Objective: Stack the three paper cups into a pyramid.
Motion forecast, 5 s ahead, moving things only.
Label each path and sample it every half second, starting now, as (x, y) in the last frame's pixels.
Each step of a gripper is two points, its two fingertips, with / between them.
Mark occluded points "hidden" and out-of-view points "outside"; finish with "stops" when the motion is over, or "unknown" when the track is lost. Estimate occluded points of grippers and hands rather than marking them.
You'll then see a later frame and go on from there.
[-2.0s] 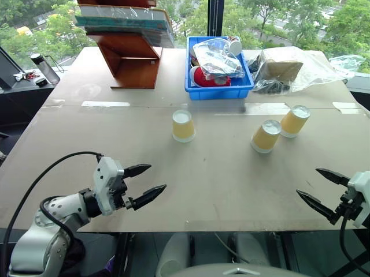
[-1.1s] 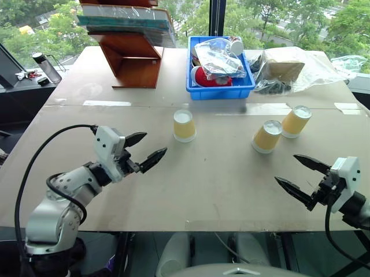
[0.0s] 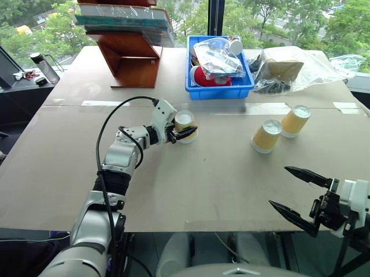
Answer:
yellow paper cup: (186, 127) (192, 141) (199, 153) (205, 163) stops
yellow paper cup: (266, 137) (266, 137) (266, 137) (266, 137) (266, 137) (266, 137) (267, 134) (243, 159) (241, 166) (236, 165) (234, 171)
left gripper: (186, 117)/(198, 127) (191, 128)/(203, 143) (197, 137)/(207, 157) (198, 147)/(208, 168) (180, 156)/(188, 183) (165, 164)/(171, 195) (162, 161)/(171, 190) (161, 167)/(166, 199) (159, 168)/(164, 201) stops
right gripper: (284, 167)/(269, 200) (284, 164)/(267, 195) (284, 160)/(265, 189) (287, 152)/(265, 177) (284, 136)/(261, 153) (280, 122)/(256, 132) (277, 126)/(260, 133) (253, 149)/(239, 167) (250, 154)/(237, 171) (245, 154)/(231, 170) (239, 151)/(226, 175)

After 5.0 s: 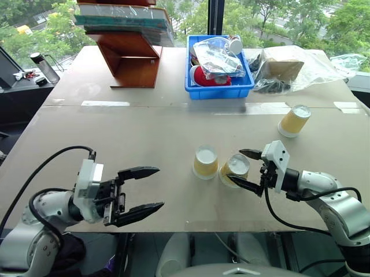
yellow paper cup: (294, 121) (294, 121) (294, 121) (294, 121) (294, 121) (294, 121) (294, 121) (294, 121) (294, 121) (294, 120) (291, 114)
left gripper: (160, 170)/(164, 203) (160, 170)/(164, 203) (160, 171)/(164, 204) (161, 171)/(164, 205) (161, 171)/(165, 206) (162, 173)/(166, 207) (162, 172)/(167, 206) (163, 172)/(168, 205) (163, 172)/(169, 205) (160, 166)/(166, 200) (158, 162)/(165, 196)
right gripper: (239, 151)/(226, 175) (238, 151)/(225, 176) (252, 149)/(242, 177) (252, 167)/(248, 181) (245, 177)/(244, 181) (238, 179)/(236, 182) (258, 157)/(251, 160) (283, 129)/(270, 132) (305, 107)/(287, 111) (301, 110)/(284, 113) (301, 106)/(283, 110)

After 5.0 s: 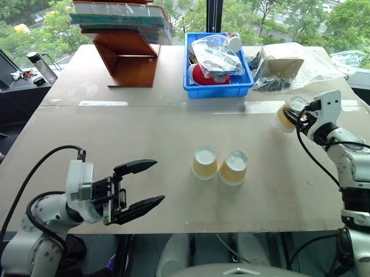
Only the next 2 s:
yellow paper cup: (291, 114) (238, 146) (224, 151) stops
left gripper: (158, 162)/(165, 196) (156, 163)/(163, 197) (156, 167)/(163, 200) (156, 170)/(162, 203) (156, 171)/(163, 204)
right gripper: (301, 106)/(283, 110) (247, 128)/(230, 149) (233, 132)/(216, 156) (228, 132)/(213, 159) (225, 125)/(219, 162)

